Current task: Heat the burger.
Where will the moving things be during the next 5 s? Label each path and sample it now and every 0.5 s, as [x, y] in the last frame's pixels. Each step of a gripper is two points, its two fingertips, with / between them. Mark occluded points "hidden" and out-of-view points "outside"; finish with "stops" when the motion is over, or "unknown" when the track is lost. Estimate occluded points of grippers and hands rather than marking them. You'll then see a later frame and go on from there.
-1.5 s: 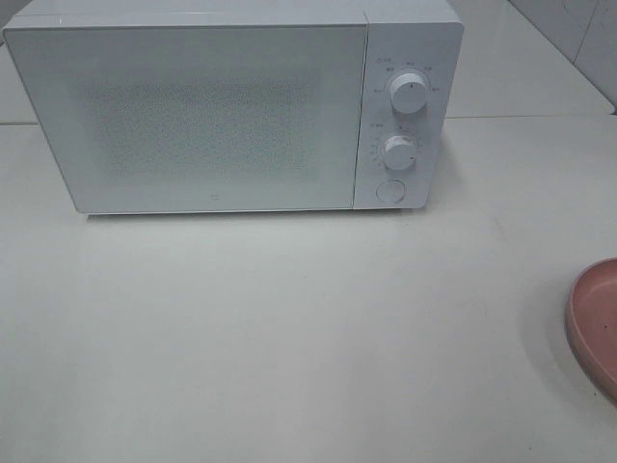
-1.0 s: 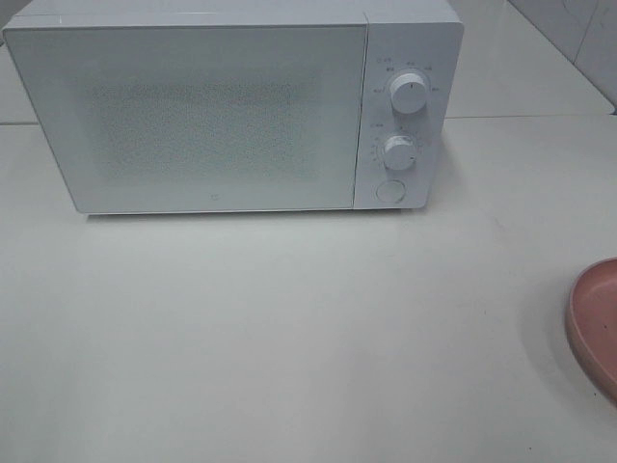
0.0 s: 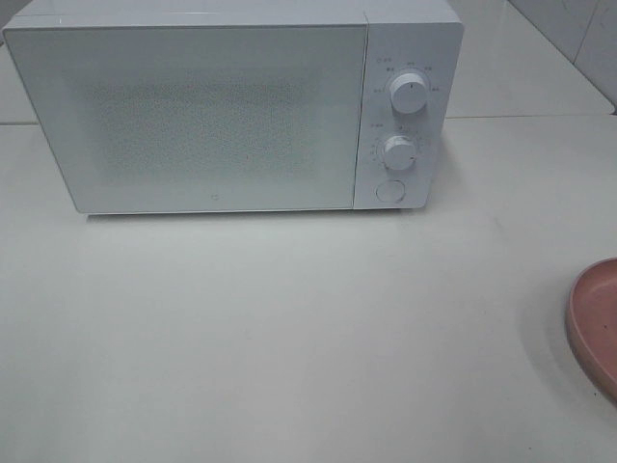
black robot gripper: outside outside outside outside [607, 154]/[610, 154] [563, 185]/[569, 185] [503, 206]/[509, 206] [462, 210]/[468, 210] [447, 210]/[452, 213] [444, 211]/[447, 216] [438, 214]/[440, 219]

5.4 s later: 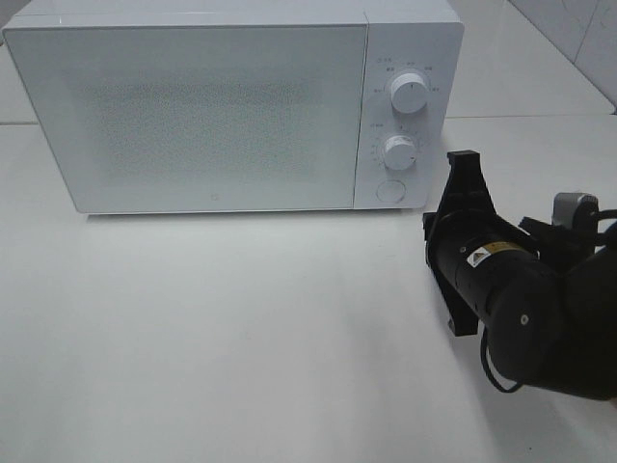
white microwave door: [199, 118] [199, 118] [199, 118] [199, 118] [199, 118] [176, 145] [148, 180] [120, 214] [68, 236] [61, 240] [54, 243]
black robot gripper: [434, 216]/[434, 222] [415, 206]/[415, 212] [396, 196]/[396, 202] [394, 193]/[394, 199] [391, 190]/[391, 195] [390, 189]/[390, 194] [389, 188]/[389, 194] [388, 187]/[388, 193] [392, 188]/[393, 194] [392, 191]/[395, 195] [392, 193]/[398, 197]

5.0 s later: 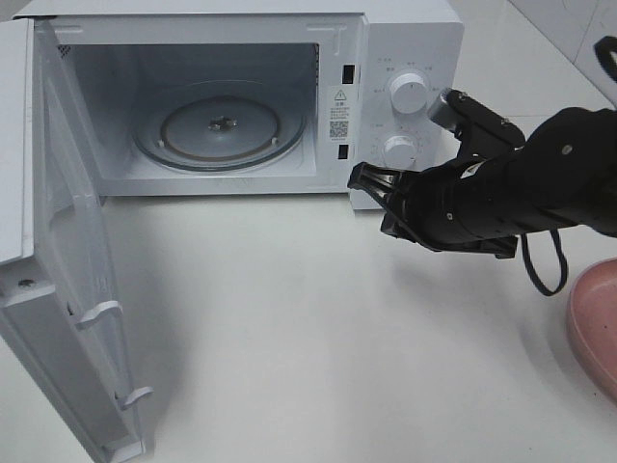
black robot gripper: [392, 193]/[398, 197] [427, 218]/[457, 225] [480, 253]/[533, 250] [518, 290]/[580, 279] [552, 315]/[610, 300] [555, 323]/[610, 305] [561, 332]/[607, 311] [569, 342]/[604, 318] [578, 350]/[603, 325] [588, 351]/[604, 332] [597, 352]/[605, 339]

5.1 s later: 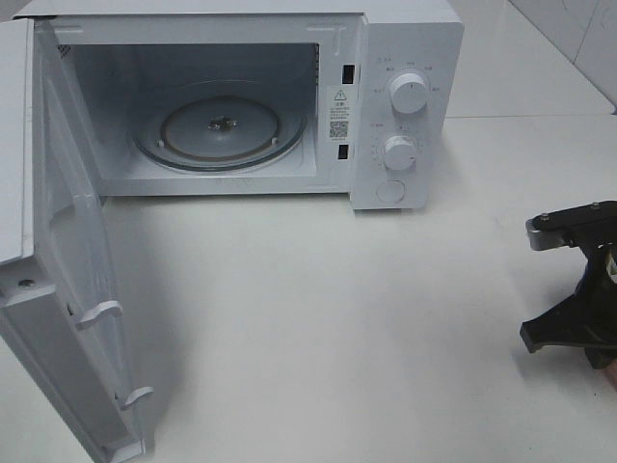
pink plate: [615, 329] [615, 326] [615, 316] [615, 302] [615, 284] [601, 277] [568, 269] [526, 260] [482, 253] [429, 255] [357, 254]
burger: hidden hidden hidden hidden hidden [615, 236] [586, 230] [534, 218] [481, 209] [421, 207] [341, 199]
black robot gripper: [599, 352]/[605, 340] [601, 354]/[607, 342] [601, 348]/[607, 337] [600, 338]/[607, 326] [595, 325]/[602, 313] [574, 322]/[580, 311] [550, 318]/[556, 306] [528, 311]/[532, 300] [502, 306]/[505, 294] [460, 307]/[463, 296] [413, 301]/[415, 289]

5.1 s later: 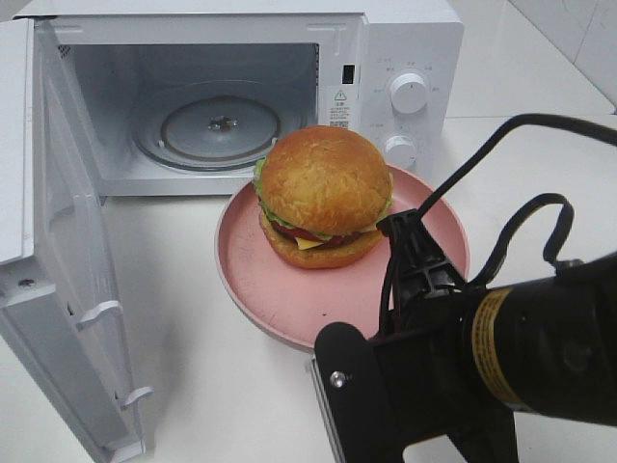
pink plate: [342, 254] [339, 242] [339, 248] [339, 242] [325, 232] [277, 208] [251, 186] [233, 174] [219, 156] [207, 139] [204, 127]
burger: [324, 197] [315, 188] [312, 199] [316, 192] [304, 187] [258, 164] [236, 141] [220, 132] [208, 116] [202, 97] [199, 87]
black robot gripper: [403, 299]/[405, 287] [406, 280]/[407, 268] [416, 275]/[417, 263] [421, 263]/[422, 252] [399, 254]/[400, 242] [336, 229]/[337, 218] [304, 205]/[305, 195] [281, 191]/[282, 181] [261, 171]/[262, 162] [244, 153]/[245, 145] [238, 142]/[239, 133]

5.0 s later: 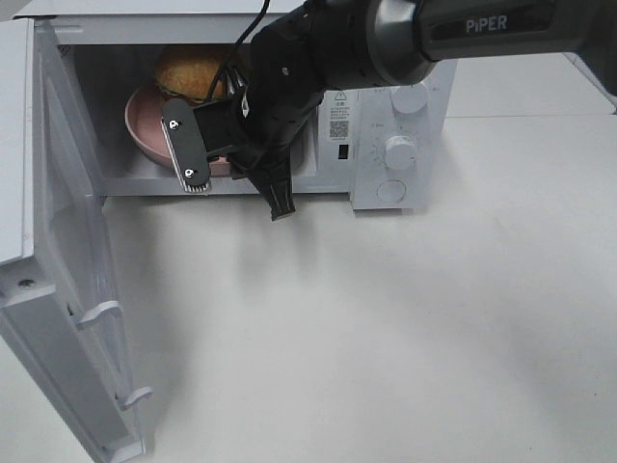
pink plate: [204, 127] [216, 109] [220, 110] [218, 123] stops
burger: [199, 87] [211, 70] [215, 73] [211, 84] [207, 87] stops
black robot gripper: [238, 142]/[239, 133] [246, 123]/[247, 115] [248, 125]/[249, 116] [245, 137]/[246, 127] [242, 143]/[242, 121] [246, 159]/[246, 111] [260, 173]/[260, 102] [282, 194]/[285, 108] [309, 229]/[324, 131] [353, 272]/[392, 174] [403, 299]/[457, 200]

